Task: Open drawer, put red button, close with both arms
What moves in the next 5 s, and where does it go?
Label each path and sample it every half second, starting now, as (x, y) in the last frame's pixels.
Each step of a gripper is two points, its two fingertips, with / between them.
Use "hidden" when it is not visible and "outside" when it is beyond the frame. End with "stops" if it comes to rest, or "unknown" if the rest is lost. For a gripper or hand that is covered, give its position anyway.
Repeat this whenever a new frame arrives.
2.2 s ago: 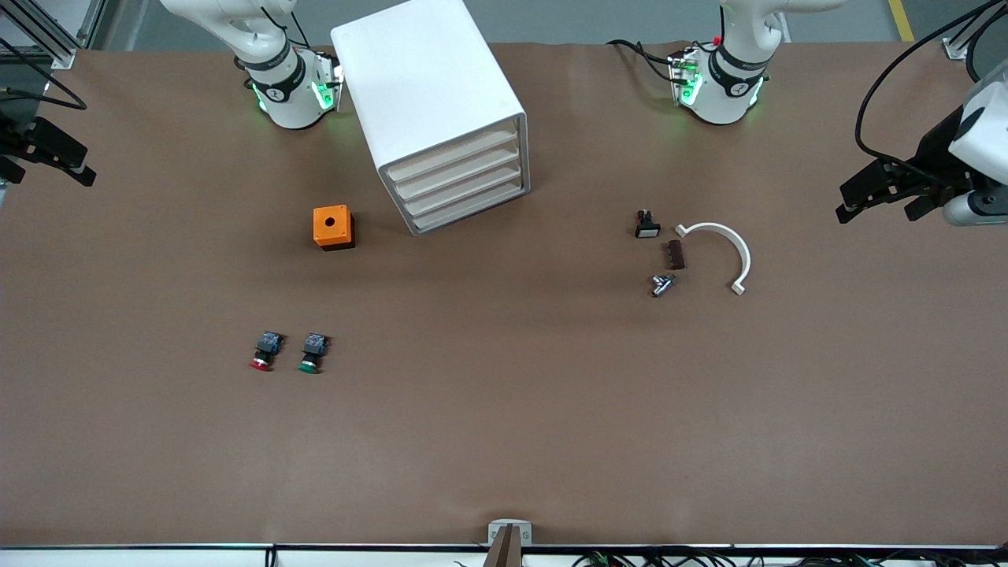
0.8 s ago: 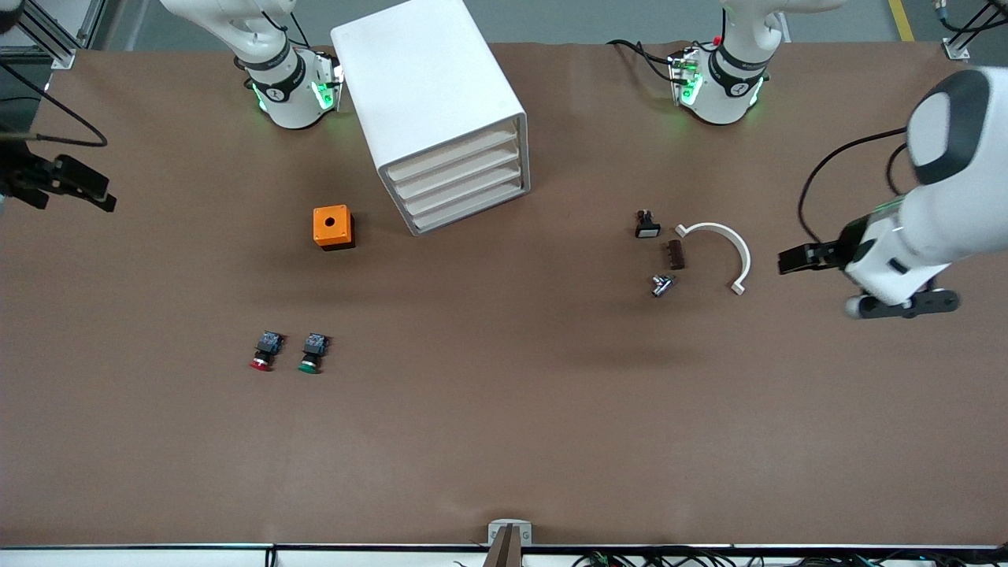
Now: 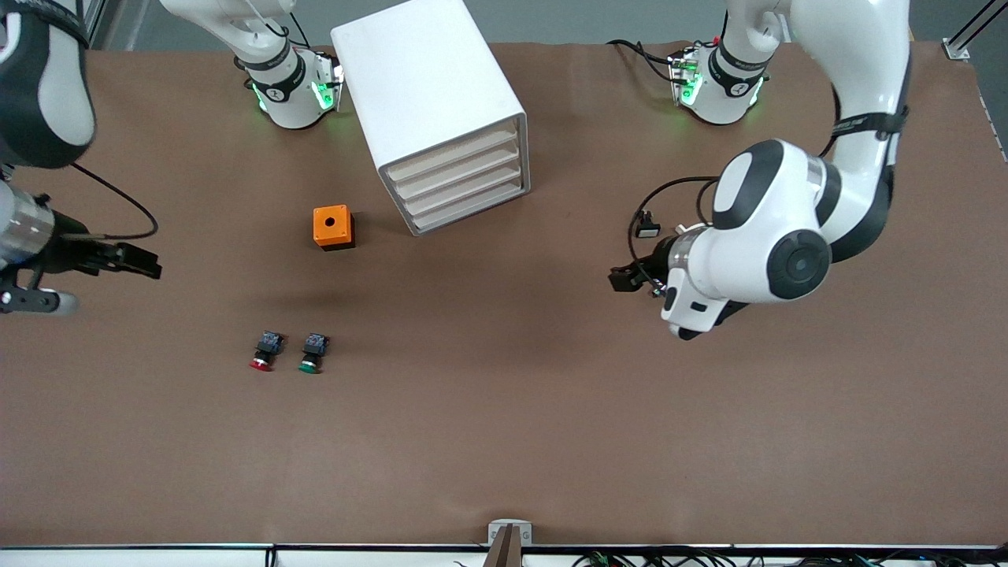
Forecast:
red push button: (266, 351) (266, 351) (266, 351) (266, 351) (266, 351) (266, 351) (266, 351) (267, 352) (268, 354) (261, 350) (299, 318)
white cabinet drawer: (432, 104) (432, 104) (432, 104) (432, 104) (432, 104) (432, 104) (432, 104) (432, 104) (436, 113) (448, 140) (456, 157)
robot's left gripper: (614, 272)/(657, 248) (551, 262)/(580, 223) (522, 247)/(537, 204) (511, 223)/(516, 189) (498, 190)/(500, 173) (490, 178)/(490, 164) (481, 159)/(479, 150) (478, 152)/(478, 149) (482, 158)/(482, 156) (493, 178)/(493, 176) (505, 204)/(505, 202)
robot's right gripper: (101, 270)/(157, 273) (182, 324)/(230, 332) (223, 342)/(265, 351) (239, 346)/(278, 355) (245, 345)/(284, 354) (246, 344)/(285, 353) (248, 343)/(285, 352) (260, 347)/(278, 351) (261, 347)/(278, 351) (255, 346)/(272, 351) (276, 295)/(293, 307)

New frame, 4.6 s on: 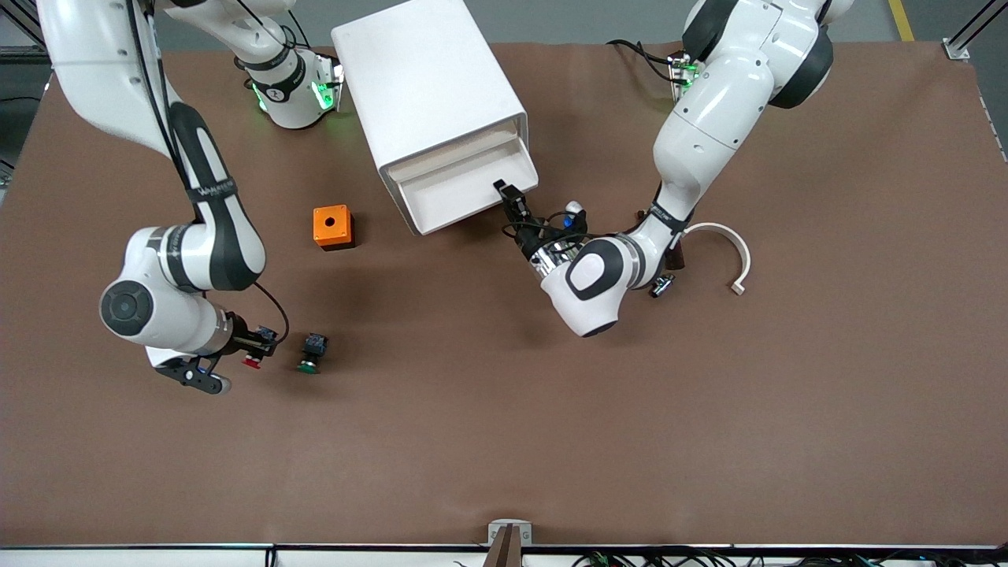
red push button: (258, 348) (312, 308) (365, 268) (419, 228) (444, 220) (469, 212) (484, 205) (497, 199) (502, 200) (502, 200) hidden
white cabinet drawer: (452, 148) (457, 159) (462, 171) (468, 182) stops
robot's left gripper: (496, 183)/(496, 181) (508, 210)/(508, 207) (512, 220)/(512, 211) (511, 255)/(526, 219) (520, 287)/(544, 247) (525, 319)/(555, 286) (532, 334)/(564, 304) (522, 341)/(558, 317) (520, 341)/(560, 320) (520, 336)/(560, 314) (489, 304)/(529, 283)
robot's right gripper: (253, 339)/(270, 346) (297, 278)/(314, 291) (376, 231)/(390, 247) (424, 214)/(437, 231) (455, 204)/(465, 221) (474, 200)/(483, 217) (490, 195)/(499, 212) (500, 186)/(508, 202) (490, 179)/(514, 213) (365, 224)/(406, 254) (197, 243)/(248, 259)

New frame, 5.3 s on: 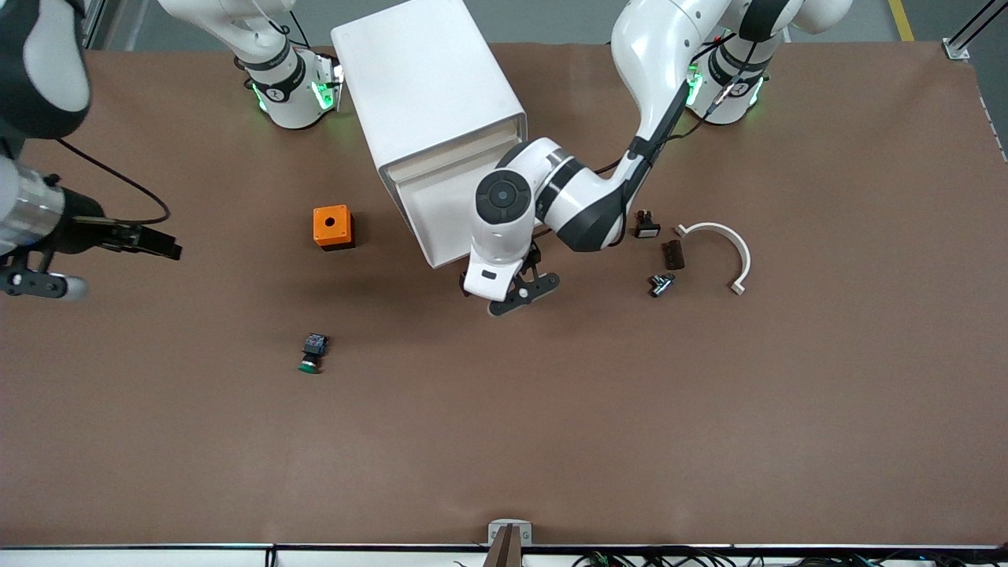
white cabinet drawer: (468, 183) (457, 159) (446, 136) (437, 116) (432, 104) stops
robot's left gripper: (479, 289)/(518, 270) (461, 252)/(501, 235) (449, 229)/(489, 214) (439, 213)/(477, 196) (432, 202)/(470, 183) (432, 200)/(468, 180) (450, 239)/(488, 218) (531, 285)/(576, 262) (632, 290)/(682, 270) (716, 285)/(770, 268) (779, 286)/(834, 273)
robot's right gripper: (123, 245)/(177, 252) (75, 244)/(134, 244) (68, 245)/(129, 244) (46, 246)/(111, 245) (48, 240)/(113, 238) (43, 241)/(108, 237) (33, 231)/(100, 226) (43, 200)/(108, 195) (44, 200)/(109, 194) (43, 195)/(107, 191) (37, 187)/(102, 185)

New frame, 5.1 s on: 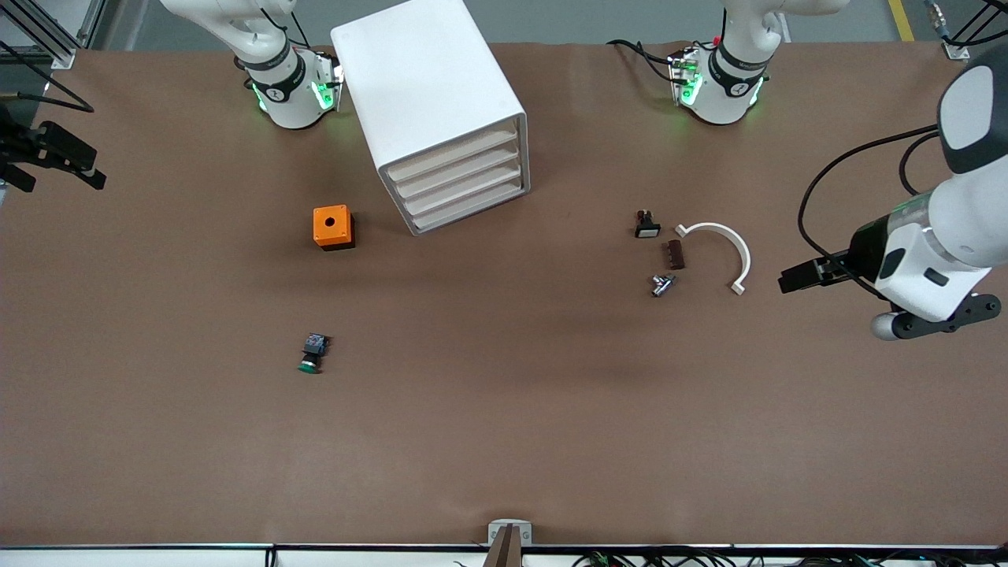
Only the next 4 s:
robot's left gripper: (785, 286)/(840, 273) (814, 278)/(870, 269) (835, 263)/(890, 255) (839, 246)/(893, 242) (853, 229)/(913, 227) (867, 218)/(930, 216) stops

